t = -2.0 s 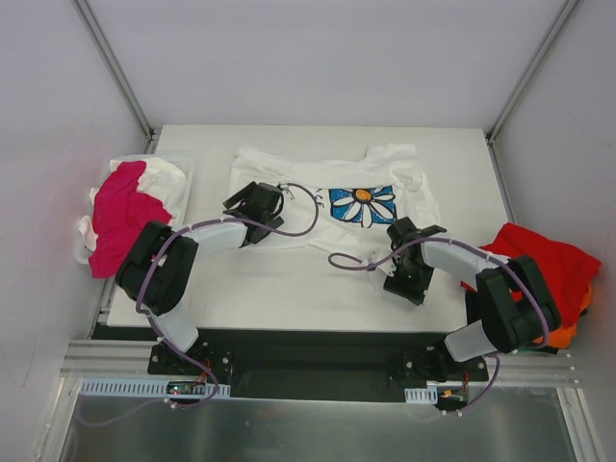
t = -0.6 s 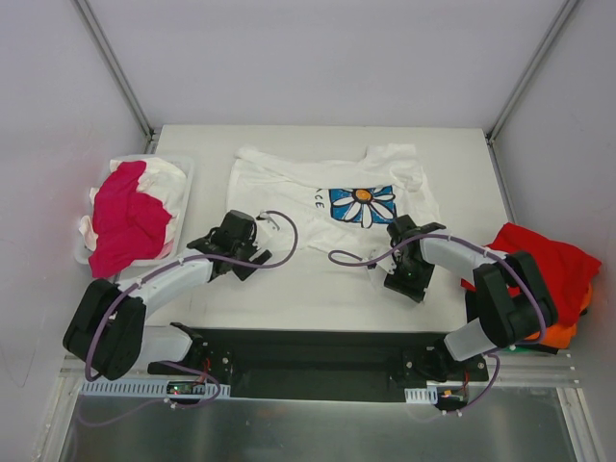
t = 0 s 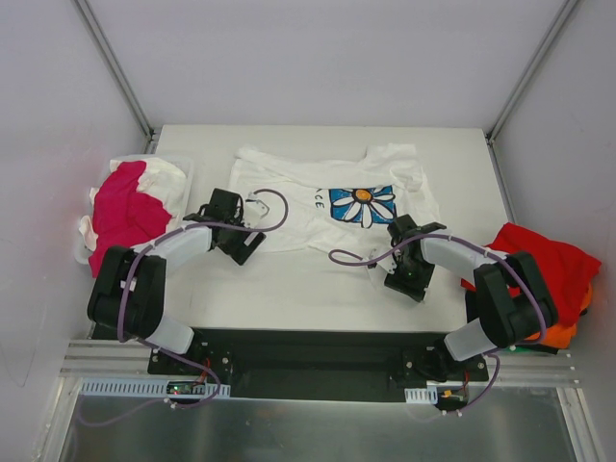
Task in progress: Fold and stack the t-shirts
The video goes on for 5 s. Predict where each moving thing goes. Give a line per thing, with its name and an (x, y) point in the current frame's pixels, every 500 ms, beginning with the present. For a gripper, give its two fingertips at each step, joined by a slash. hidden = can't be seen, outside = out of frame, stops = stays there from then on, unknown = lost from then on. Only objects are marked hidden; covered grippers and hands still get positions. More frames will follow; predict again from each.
robot's left gripper: (227, 239)/(247, 257) (231, 243)/(240, 250) (232, 245)/(232, 245) (234, 247)/(235, 247) (228, 249)/(229, 250) (226, 227)/(227, 227) (227, 213)/(228, 214) (229, 205)/(230, 206) (229, 196)/(229, 197) stops
robot's right gripper: (417, 300)/(422, 285) (417, 298)/(421, 286) (419, 292)/(419, 292) (412, 297)/(412, 297) (421, 302)/(421, 302) (425, 266)/(425, 266) (422, 244)/(422, 244) (422, 224)/(422, 224) (426, 219)/(426, 219) (425, 212)/(425, 212) (423, 209)/(423, 209)

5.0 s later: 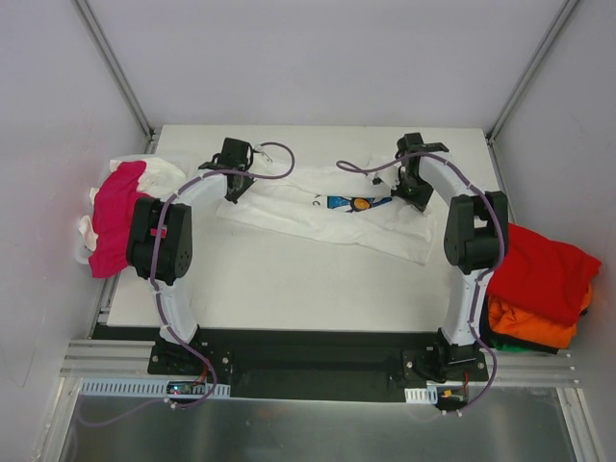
robot's left gripper: (230, 193)/(230, 194) (229, 195)/(230, 196) (229, 195)/(230, 196) (228, 195)/(232, 199) (221, 191)/(238, 207) (220, 190)/(237, 206) (217, 186)/(235, 203) stops
robot's right gripper: (423, 209)/(423, 209) (421, 206)/(423, 202) (419, 208)/(426, 193) (408, 215)/(416, 198) (396, 229)/(405, 207) (392, 226)/(401, 205) (392, 227)/(399, 209) (389, 222)/(393, 211) (390, 216)/(390, 216) (389, 202)/(389, 202) (387, 193)/(387, 193)

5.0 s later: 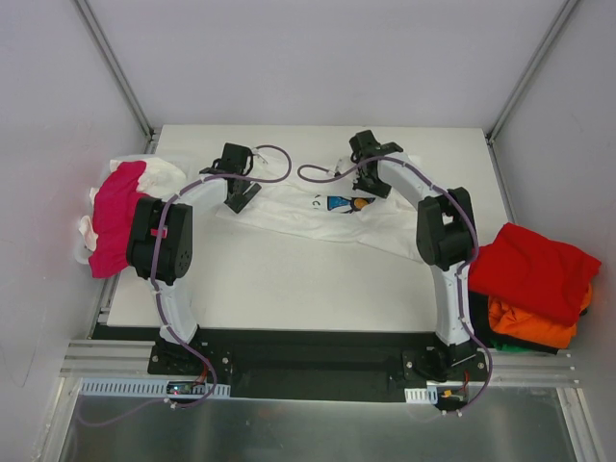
white t-shirt with daisy print: (334, 200) (334, 200) (334, 200) (334, 200) (334, 200) (334, 201) (334, 208) (333, 224) (332, 233) stops
robot's left gripper: (215, 187)/(234, 204) (214, 187)/(232, 204) (214, 187)/(232, 204) (211, 186)/(230, 202) (211, 192)/(229, 209) (213, 192)/(231, 208) (213, 194)/(231, 210) (209, 217)/(226, 234) (204, 240)/(222, 259) (207, 196)/(231, 216) (217, 179)/(241, 197)
robot's right gripper: (387, 193)/(387, 193) (391, 185)/(391, 185) (389, 181)/(394, 169) (394, 199)/(404, 175) (400, 231)/(413, 204) (401, 242)/(415, 216) (402, 244)/(416, 218) (405, 265)/(418, 238) (406, 283)/(417, 254) (403, 239)/(420, 210) (379, 187)/(403, 166)

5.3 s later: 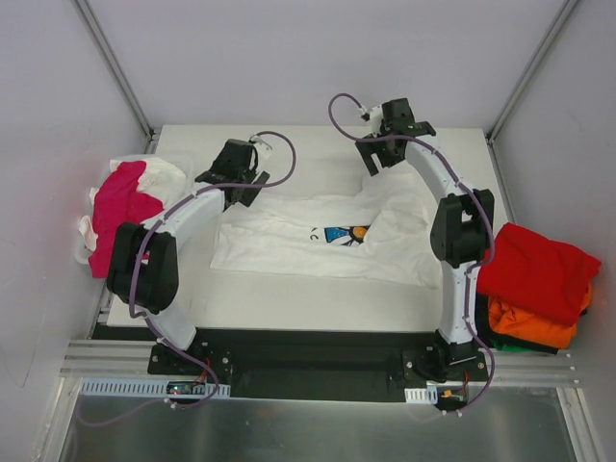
robot's left gripper: (220, 176)/(244, 193) (226, 186)/(249, 202) (224, 186)/(247, 201) (224, 182)/(247, 197) (224, 182)/(247, 197) (223, 184)/(245, 199) (222, 183)/(245, 198) (229, 172)/(250, 188) (232, 186)/(249, 199) (238, 194)/(247, 199) (241, 194)/(242, 194)
robot's right gripper: (371, 172)/(397, 158) (362, 185)/(386, 175) (358, 184)/(380, 176) (361, 182)/(381, 175) (363, 190)/(379, 182) (366, 191)/(373, 187) (370, 194)/(370, 194) (368, 199)/(368, 199) (371, 200)/(371, 200) (374, 200)/(374, 200) (375, 203)/(375, 203)

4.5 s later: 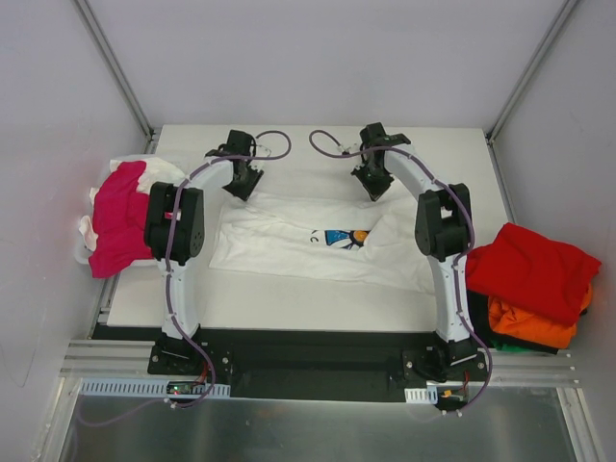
white t-shirt with daisy print: (331, 239) (331, 239) (331, 235) (330, 231) (330, 227) (330, 223) (330, 221) (331, 220) (331, 220) (332, 216) (330, 212)
robot's left gripper: (238, 194)/(246, 199) (241, 194)/(242, 194) (241, 192)/(242, 192) (236, 180)/(236, 181) (233, 167)/(234, 168) (233, 167)/(233, 167) (231, 165)/(231, 165) (223, 164)/(223, 165) (219, 175)/(219, 175) (233, 156)/(233, 156) (234, 162)/(234, 162)
robot's right gripper: (374, 200)/(374, 200) (375, 203)/(375, 203) (380, 188)/(380, 188) (382, 183)/(382, 183) (392, 180)/(392, 180) (397, 166)/(397, 166) (401, 158)/(401, 158) (408, 159)/(408, 159) (408, 164)/(408, 164) (405, 149)/(405, 149) (397, 142)/(397, 142)

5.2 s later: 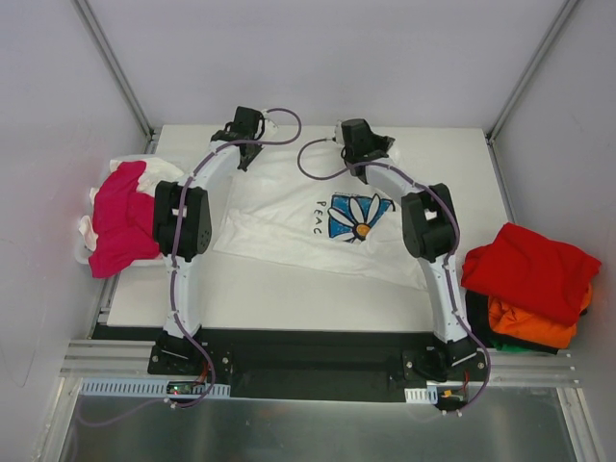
robot's left gripper: (232, 163)/(233, 163) (226, 169)/(227, 169) (221, 172)/(222, 172) (221, 172)/(222, 173) (222, 172)/(222, 173) (222, 172)/(222, 173) (221, 174)/(222, 174) (221, 176)/(222, 176) (219, 179)/(219, 180) stops
robot's right gripper: (393, 139)/(393, 139) (383, 155)/(383, 155) (370, 176)/(370, 176) (365, 179)/(381, 159) (371, 162)/(395, 148) (379, 155)/(405, 149) (376, 163)/(401, 158) (381, 163)/(407, 158) (382, 174)/(406, 166) (383, 176)/(401, 166) (384, 176)/(395, 170)

